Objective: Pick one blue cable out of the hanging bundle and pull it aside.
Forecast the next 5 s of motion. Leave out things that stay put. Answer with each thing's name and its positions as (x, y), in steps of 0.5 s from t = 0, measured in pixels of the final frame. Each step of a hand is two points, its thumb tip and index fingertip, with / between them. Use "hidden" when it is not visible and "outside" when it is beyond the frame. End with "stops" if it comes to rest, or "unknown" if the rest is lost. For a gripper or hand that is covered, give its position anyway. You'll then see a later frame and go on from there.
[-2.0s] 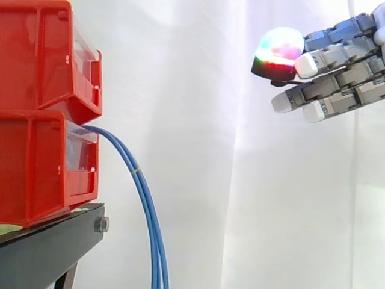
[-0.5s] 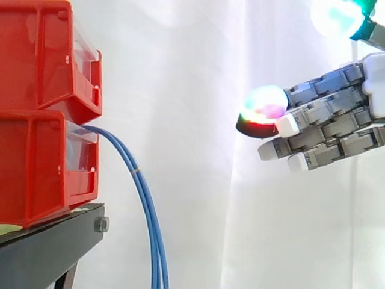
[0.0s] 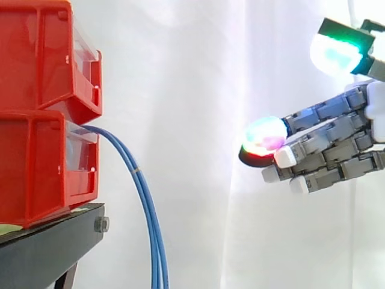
blue cable: (146, 188) (146, 188) (146, 188) (146, 188) (147, 188) (148, 187) (149, 187) (160, 184) (166, 181) (171, 177) (180, 174)
bundle of blue cables: (142, 189) (142, 189) (142, 189) (142, 189) (142, 189) (143, 188) (144, 188) (155, 185) (161, 183) (167, 179) (175, 176)
five-fingered robot hand: (330, 58)/(262, 135) (298, 123)/(232, 187) (242, 190)/(177, 248) (223, 215)/(157, 273) (210, 216)/(146, 275) (202, 201)/(141, 262) (193, 186)/(135, 250) (195, 155)/(137, 212) (192, 142)/(135, 190) (186, 141)/(135, 170) (190, 141)/(145, 170)

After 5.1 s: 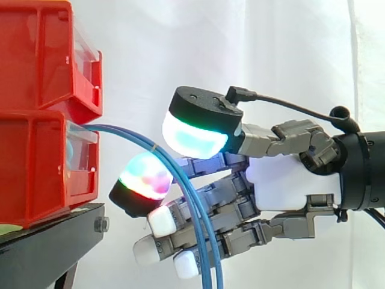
blue cable: (182, 173) (191, 175) (203, 165) (201, 156) (206, 149) (211, 149) (211, 150) (212, 153) (209, 151) (210, 152) (215, 156)
bundle of blue cables: (177, 176) (186, 175) (196, 165) (196, 157) (199, 151) (201, 151) (203, 151) (207, 154) (201, 154) (200, 153) (204, 155)
five-fingered robot hand: (190, 141)/(147, 170) (191, 159)/(156, 172) (190, 124)/(163, 161) (193, 127)/(168, 153) (203, 135)/(174, 144) (205, 139)/(175, 144) (193, 110)/(177, 146) (192, 119)/(178, 149) (204, 135)/(175, 148) (191, 107)/(175, 149) (194, 124)/(179, 150)

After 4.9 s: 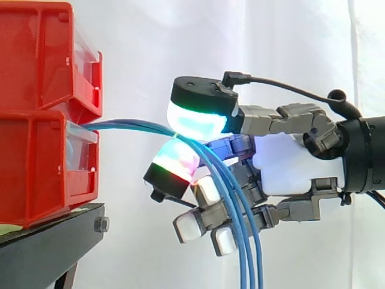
blue cable: (212, 155) (227, 157) (224, 152) (221, 147) (212, 146) (224, 144) (235, 133) (231, 131) (228, 129) (224, 126) (227, 131)
bundle of blue cables: (203, 157) (210, 149) (206, 149) (201, 148) (200, 149) (203, 145) (203, 142) (189, 153) (171, 166) (138, 187) (144, 187)
five-fingered robot hand: (192, 125)/(179, 153) (202, 117)/(182, 137) (202, 109)/(180, 139) (201, 100)/(178, 141) (200, 116)/(180, 142) (205, 114)/(180, 137) (204, 87)/(186, 128) (210, 97)/(191, 127) (213, 101)/(195, 125) (206, 81)/(193, 123) (206, 105)/(197, 129)

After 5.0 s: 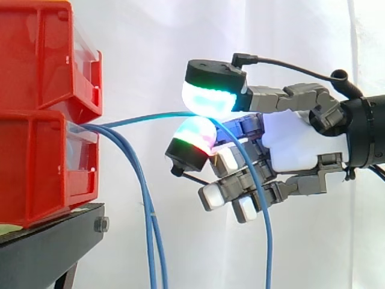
blue cable: (227, 131) (228, 133) (234, 139) (249, 129) (257, 125) stops
five-fingered robot hand: (206, 105)/(197, 129) (207, 108)/(198, 132) (225, 123)/(216, 146) (254, 119)/(245, 142) (265, 117)/(256, 139) stops

